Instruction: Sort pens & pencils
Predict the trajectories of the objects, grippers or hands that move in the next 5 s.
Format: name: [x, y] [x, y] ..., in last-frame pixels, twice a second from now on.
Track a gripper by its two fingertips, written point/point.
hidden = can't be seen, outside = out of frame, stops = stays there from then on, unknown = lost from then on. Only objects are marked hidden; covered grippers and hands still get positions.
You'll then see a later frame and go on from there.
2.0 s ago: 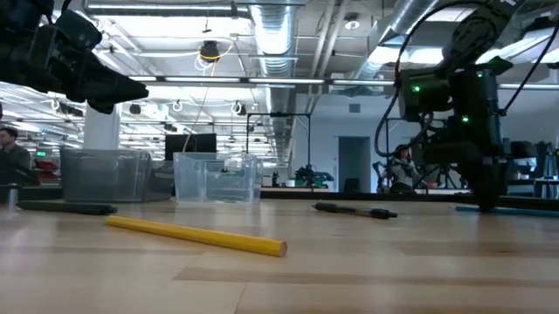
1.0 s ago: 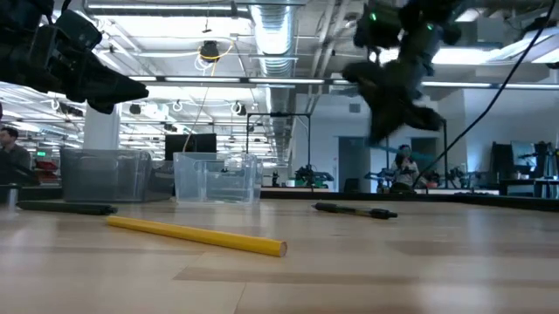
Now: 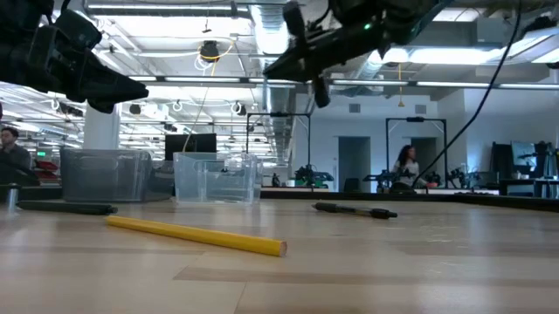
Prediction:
teal pencil: [266, 85] [246, 117] [229, 150] [224, 160] [224, 162] [226, 173] [230, 187] stops
robot's right gripper: [264, 75]/[265, 78] [226, 113]/[228, 115] [225, 151]/[227, 152] [225, 161]/[228, 163] [224, 161]/[228, 163] [214, 143]/[217, 147] [228, 95]/[231, 99] [283, 82]/[286, 84] [335, 97]/[338, 100] [337, 126]/[340, 128] [346, 144]/[349, 146]

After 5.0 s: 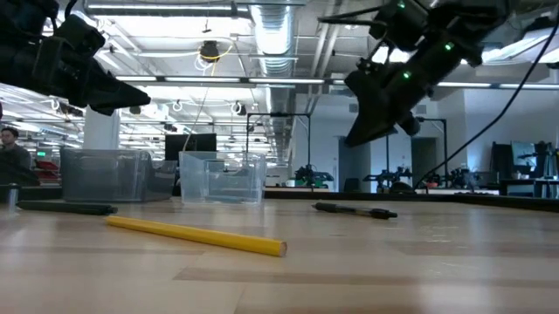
robot's left gripper: [147, 101]/[144, 99] [147, 100]/[145, 98] [150, 98]/[146, 93] [149, 85]/[137, 76] [147, 66]/[121, 55] [145, 116]/[111, 109] [108, 176]/[65, 177] [89, 211]/[45, 216] [90, 208]/[49, 211] [98, 206]/[61, 209] [99, 206]/[64, 209]
robot's right gripper: [346, 144]/[349, 146] [346, 148]/[349, 150] [347, 149]/[350, 151] [347, 129]/[350, 131] [347, 116]/[349, 118] [351, 125]/[354, 126] stops

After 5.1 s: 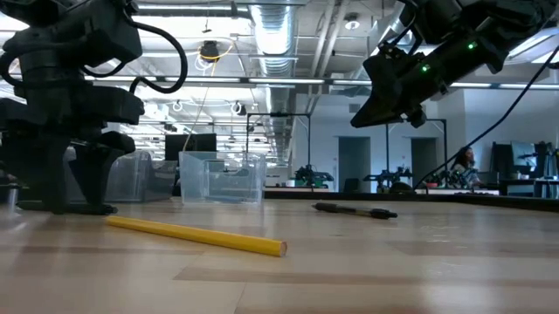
black pen: [67, 208] [67, 208] [67, 208] [66, 208] [66, 207] [66, 207] [72, 202] [95, 169] [118, 130] stops
robot's left gripper: [98, 206]/[62, 209] [95, 206]/[64, 209] [86, 213]/[62, 216] [82, 214]/[58, 217] [74, 216]/[62, 217] [72, 215]/[67, 216] [79, 212]/[76, 213] [107, 175]/[103, 174] [140, 112]/[137, 112] [129, 115]/[127, 116] [118, 129]/[116, 129]

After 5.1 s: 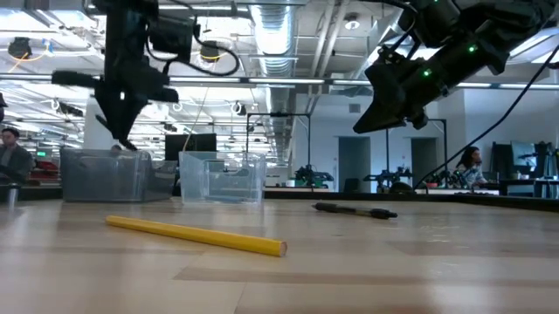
black pen: [116, 133] [116, 158] [118, 177] [121, 182] [125, 187] [127, 192] stops
robot's left gripper: [120, 137]/[118, 137] [119, 169]/[116, 169] [125, 179]/[121, 179] [143, 177]/[138, 178] [143, 177]/[138, 178] [143, 177]/[134, 179] [153, 150]/[145, 153] [153, 90]/[145, 89] [112, 66]/[94, 64] [35, 98]/[5, 94] outside

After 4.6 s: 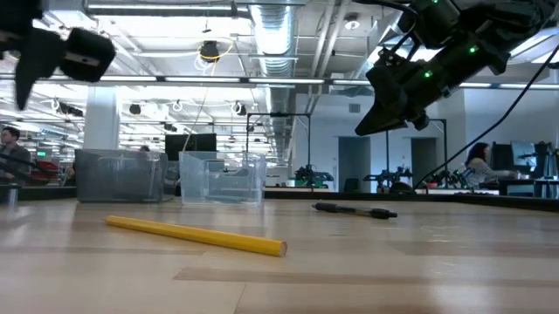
robot's left gripper: [14, 104]/outside outside outside outside outside outside outside outside outside outside outside

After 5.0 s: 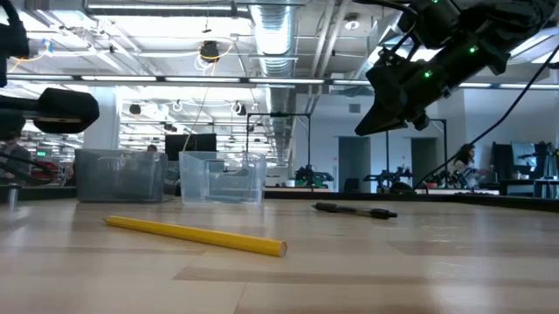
black retractable pen: hidden [26, 149] [99, 115] [139, 106] [131, 139] [128, 168] [132, 180] [133, 183] [133, 189] stops
robot's left gripper: outside [23, 152]/[17, 152] [132, 89]/[130, 89] [135, 112]/[133, 113] [129, 135]/[126, 136] [124, 167]/[122, 167] [135, 178]/[131, 178] [137, 179]/[131, 179] [139, 176]/[133, 176] [156, 137]/[151, 138] [188, 95]/[182, 94]

